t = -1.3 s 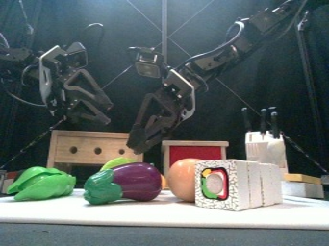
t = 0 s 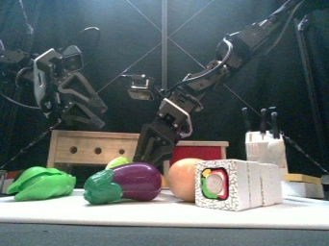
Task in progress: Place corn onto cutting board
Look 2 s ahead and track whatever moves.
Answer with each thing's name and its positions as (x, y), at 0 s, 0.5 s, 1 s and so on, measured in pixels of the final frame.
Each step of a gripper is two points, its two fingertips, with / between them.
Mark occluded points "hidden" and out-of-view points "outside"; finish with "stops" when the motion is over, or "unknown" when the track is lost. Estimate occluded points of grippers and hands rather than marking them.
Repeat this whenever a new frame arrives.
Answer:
yellow toy corn with green husk: (141, 179) (141, 173) (139, 154) (137, 143) (136, 141)
right gripper: (133, 176)/(145, 178) (140, 175)/(145, 176) (137, 159)/(142, 158) (134, 150)/(139, 147) (132, 148)/(137, 145)

